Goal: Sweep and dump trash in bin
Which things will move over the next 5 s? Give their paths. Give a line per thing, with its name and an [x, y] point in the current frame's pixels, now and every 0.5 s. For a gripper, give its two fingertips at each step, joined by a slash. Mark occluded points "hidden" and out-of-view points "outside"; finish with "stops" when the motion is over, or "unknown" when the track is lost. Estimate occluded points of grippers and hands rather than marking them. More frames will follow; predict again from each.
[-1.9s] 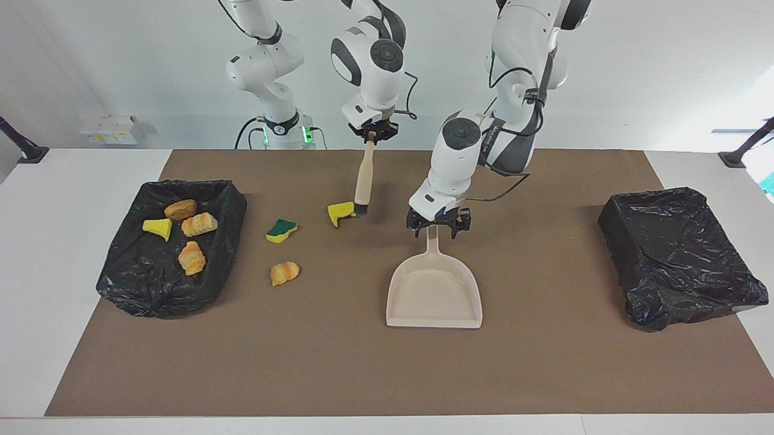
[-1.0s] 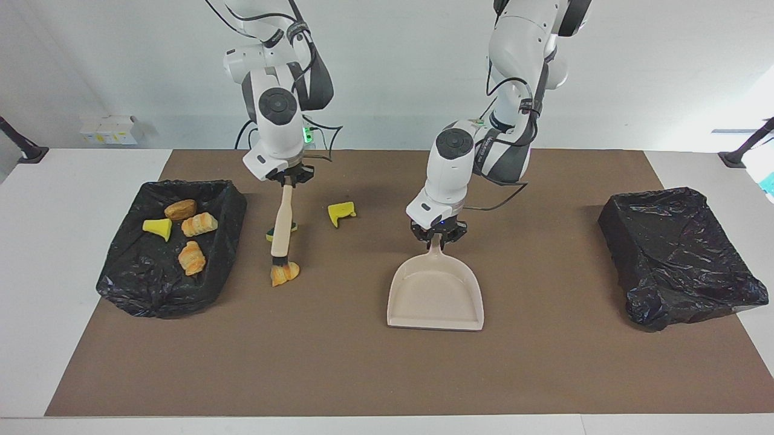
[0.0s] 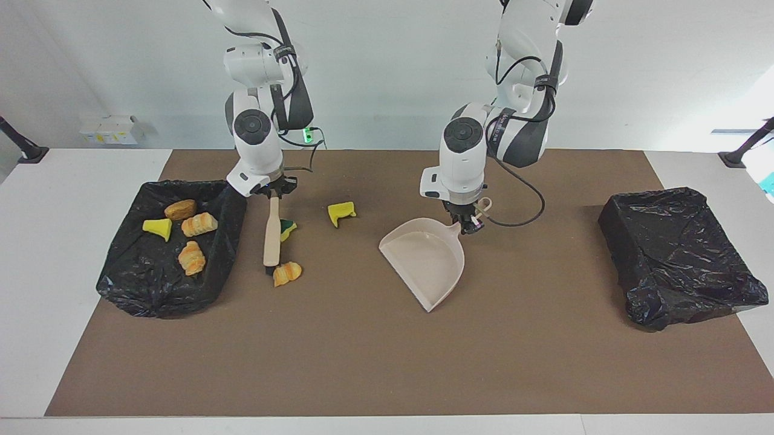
wooden-handled brush: [272, 233] [311, 239] [361, 236] [397, 215] [371, 199] [345, 182] [339, 176] [363, 184] [387, 193] [369, 210] [346, 250]
beige dustpan: [427, 256] [427, 250] [428, 238] [426, 231] [426, 230] [424, 227] [423, 223] [422, 221] [422, 222] [423, 226] [424, 232]
green and yellow sponge piece: [284, 230] [319, 233] [366, 226] [407, 206] [417, 208] [424, 209] [426, 208] [428, 210] [432, 218] [433, 221] [437, 226]
yellow sponge piece: [341, 213] [342, 213] [352, 212] [359, 207] [359, 207] [359, 207] [361, 207] [382, 214] [416, 225] [417, 229] [421, 236]
small croissant: [287, 273] [326, 281] [367, 287] [374, 288] stops
robot's left gripper: [457, 225]/[464, 233] [461, 222]/[467, 230] [461, 214]/[466, 223] [459, 210]/[463, 218] stops
robot's right gripper: [272, 197]/[280, 197] [309, 205]/[318, 204] [356, 199]/[364, 198] [384, 179]/[391, 176] [356, 159]/[364, 156] [346, 144]/[354, 145] [350, 140]/[357, 142] [360, 153]/[368, 153] [388, 156]/[395, 155] [360, 172]/[368, 170] [324, 214]/[332, 212]

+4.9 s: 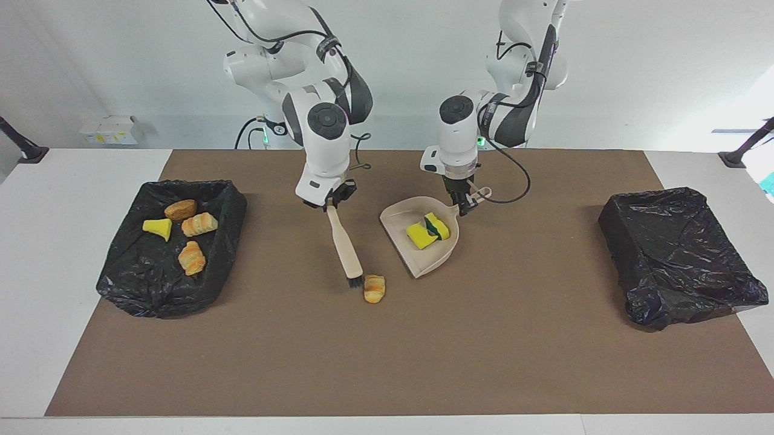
wooden-handled brush: [345, 245] [354, 280] [397, 253] [412, 224] [394, 205] [394, 189] [411, 185] stops
beige dustpan: [423, 232] [426, 233] [428, 236] [429, 236] [435, 235] [458, 235] [508, 227] [578, 217] [642, 206] [686, 202] [711, 217]
green and yellow sponge piece: [437, 226] [439, 226] [444, 227] [444, 225] [449, 224] [472, 225] [523, 215] [590, 201] [650, 187] [698, 186] [728, 201]
yellow sponge piece: [421, 236] [424, 237] [428, 238] [433, 233] [435, 232] [457, 232] [506, 224] [575, 213] [638, 202] [682, 198] [709, 212]
small croissant: [374, 288] [374, 288] hidden [423, 250] [426, 248] [450, 249] [504, 242] [580, 232] [649, 220] [691, 216] [711, 231]
robot's left gripper: [456, 208]/[462, 215] [457, 207]/[464, 214] [461, 208]/[467, 215] [461, 208]/[468, 214] [464, 209]/[470, 216] [492, 212]/[498, 220] [547, 197]/[556, 205] [610, 180]/[621, 187] [668, 165]/[681, 171] [719, 162]/[733, 168] [758, 179]/[772, 186]
robot's right gripper: [325, 209]/[334, 207] [332, 244]/[341, 241] [366, 225]/[373, 221] [382, 194]/[389, 189] [362, 173]/[370, 169] [375, 149]/[384, 147] [403, 150]/[411, 149] [414, 158]/[422, 158] [404, 155]/[427, 155] [385, 142]/[417, 142] [337, 139]/[374, 135]

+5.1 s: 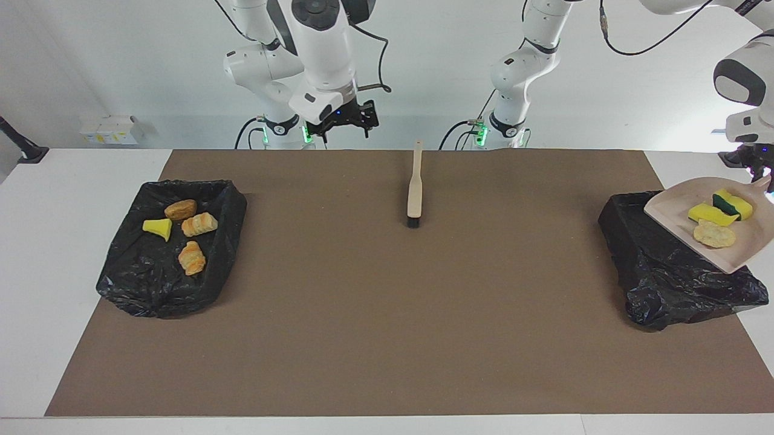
beige dustpan: [715, 220] [721, 220] [722, 220] [724, 220] [731, 217] [735, 213] [738, 208] [729, 205] [710, 203] [646, 227] [590, 243]
green and yellow sponge piece: [732, 204] [740, 204] [737, 204] [733, 203] [723, 200] [704, 203] [689, 207] hidden hidden [694, 219] [694, 219]
yellow sponge piece: [712, 215] [718, 216] [718, 216] [717, 216] [705, 210] [682, 217] [674, 224] stops
small croissant: [714, 234] [714, 236] [715, 237] [717, 237] [693, 240] stops
robot's left gripper: [761, 181]/outside outside outside outside outside outside outside outside [756, 152]/[770, 159] [680, 180]/[694, 186] [613, 198]/[626, 202]
robot's right gripper: [325, 140]/[363, 135] [244, 152]/[286, 146] [189, 147]/[234, 145] [188, 140]/[233, 138] [188, 144]/[232, 143] [193, 148]/[235, 148] stops

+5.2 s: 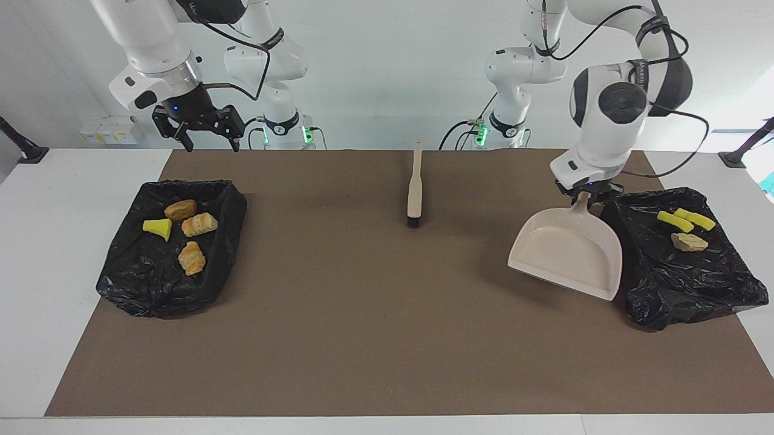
beige dustpan: [568, 248] [486, 269] [458, 286] [441, 300] [432, 304] stops
robot's left gripper: [579, 202]/[592, 206] [478, 228]/[490, 229] [443, 246]/[455, 246] [423, 258]/[434, 258] [418, 263]/[437, 262] [421, 265]/[455, 261] [471, 237]/[506, 232] [547, 193]/[587, 190] [592, 151]/[636, 150] [606, 141]/[651, 140] [605, 136]/[651, 135]

